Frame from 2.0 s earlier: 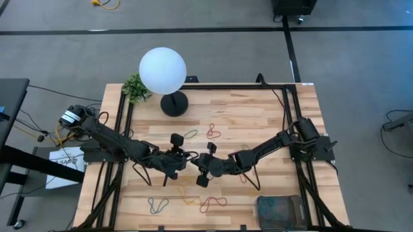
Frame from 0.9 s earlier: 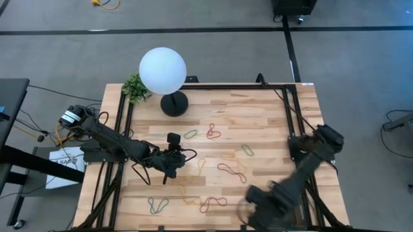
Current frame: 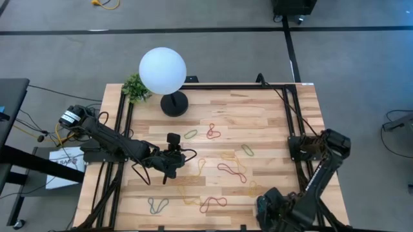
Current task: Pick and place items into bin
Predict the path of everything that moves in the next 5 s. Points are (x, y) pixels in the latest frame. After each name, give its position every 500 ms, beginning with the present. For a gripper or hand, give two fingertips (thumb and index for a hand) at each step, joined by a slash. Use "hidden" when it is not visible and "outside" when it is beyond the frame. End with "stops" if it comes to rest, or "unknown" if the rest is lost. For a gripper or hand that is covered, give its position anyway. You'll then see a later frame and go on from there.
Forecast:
robot's left gripper: (186, 151)/(185, 156) (183, 153)/(182, 158) (166, 183)/(163, 189) (164, 192)/(162, 197) (165, 196)/(163, 202) (163, 197)/(162, 203) (166, 195)/(166, 200) (170, 196)/(170, 196) (177, 189)/(177, 189) (183, 184)/(183, 184) (184, 183)/(184, 183)
robot's right gripper: (272, 210)/(273, 209) (260, 219)/(262, 217) (247, 220)/(248, 217) (223, 183)/(224, 180) (216, 163)/(217, 161) (215, 159)/(216, 156) (212, 165)/(213, 163) (202, 176)/(203, 173) (185, 189)/(185, 184) (181, 192)/(181, 183) (181, 187)/(181, 186)

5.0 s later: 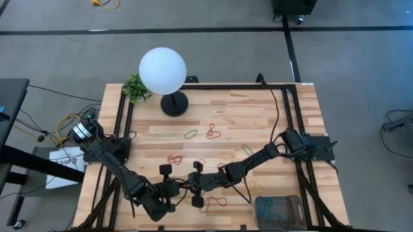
blue rubber band: hidden hidden (201, 193) (239, 209) (265, 201) (264, 204) (263, 209) (263, 210) (263, 210) hidden hidden
robot's left gripper: (184, 183)/(184, 183) (182, 183)/(183, 186) (176, 179)/(177, 183) (176, 179)/(177, 184) (176, 179)/(177, 184) (178, 177)/(178, 181) (180, 171)/(181, 175) (183, 174)/(183, 179) (183, 190)/(183, 194) (187, 203)/(186, 208) (188, 203)/(188, 203)
robot's right gripper: (181, 187)/(181, 186) (182, 187)/(182, 187) (195, 189)/(195, 189) (248, 195)/(248, 195) (271, 213)/(271, 213) (264, 225)/(264, 225) (262, 223)/(263, 221) (265, 222)/(266, 220) (242, 205)/(243, 202) (223, 191)/(225, 189) (218, 188)/(219, 186)

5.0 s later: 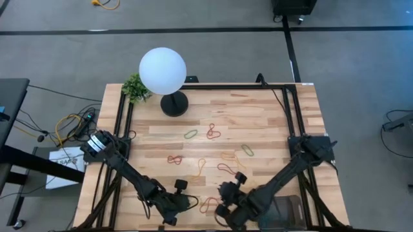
yellow rubber band: (188, 197) (190, 198) (194, 200) (195, 202) (196, 202) (196, 200) hidden hidden hidden (279, 217) (279, 217)
robot's left gripper: (188, 203)/(188, 203) (190, 194)/(190, 194) (195, 197)/(195, 197) (198, 198)/(198, 198) (198, 197)/(198, 197) (195, 193)/(195, 195) (193, 190)/(193, 193) stops
robot's right gripper: (218, 188)/(219, 186) (199, 202)/(199, 199) (199, 199)/(200, 197) (199, 199)/(200, 197) (198, 196)/(199, 196) (199, 196)/(199, 195) (235, 176)/(235, 176) (269, 207)/(270, 207) (281, 216)/(282, 215) (272, 212)/(275, 210) (274, 203)/(277, 201)

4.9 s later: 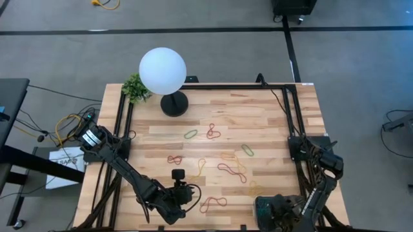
yellow rubber band: (196, 171) (196, 171) (196, 171) (196, 171) (196, 173) (196, 178) (201, 189) (201, 191) (203, 192) (205, 194) (206, 195)
robot's left gripper: (193, 188)/(193, 191) (193, 188)/(194, 191) (188, 177)/(189, 180) (189, 178)/(189, 181) (188, 180)/(188, 181) (192, 194)/(192, 194) (200, 193)/(200, 193) (202, 190)/(202, 190) (204, 193)/(204, 193) (199, 189)/(199, 189) (197, 187)/(197, 189)
robot's right gripper: (278, 205)/(281, 203) (248, 190)/(250, 187) (232, 182)/(235, 180) (234, 185)/(236, 182) (222, 184)/(225, 181) (206, 192)/(208, 189) (203, 195)/(205, 187) (203, 197)/(205, 189) (204, 195)/(205, 189) (205, 192)/(205, 192) (205, 192)/(205, 191)

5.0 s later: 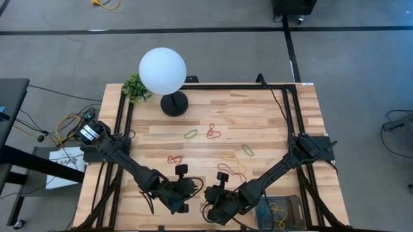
yellow rubber band: (206, 195) (219, 198) (231, 200) (243, 200) (255, 200) (262, 204) (265, 211) (267, 216) (275, 214) stops
robot's right gripper: (205, 192)/(205, 191) (209, 184)/(209, 184) (250, 189)/(250, 189) (278, 223)/(278, 223) (276, 199)/(276, 199) (254, 187)/(254, 187) (261, 213)/(261, 213) (277, 219)/(277, 219) (283, 216)/(283, 215) (274, 211)/(276, 209) (261, 198)/(263, 196)

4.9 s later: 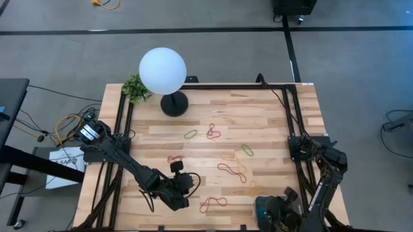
human hand: outside outside outside outside outside outside outside (138, 12)/(134, 17) (263, 19)/(259, 25) (296, 35)/(291, 40) (370, 43)/(363, 46)
robot's right gripper: (265, 201)/(267, 198) (245, 177)/(246, 176) (242, 164)/(242, 162) (239, 145)/(240, 143) (230, 166)/(230, 164) (233, 161)/(234, 159) (232, 158)/(233, 156) (231, 157)/(232, 155) (231, 158)/(232, 156) (228, 156)/(229, 155) (227, 155)/(230, 151)

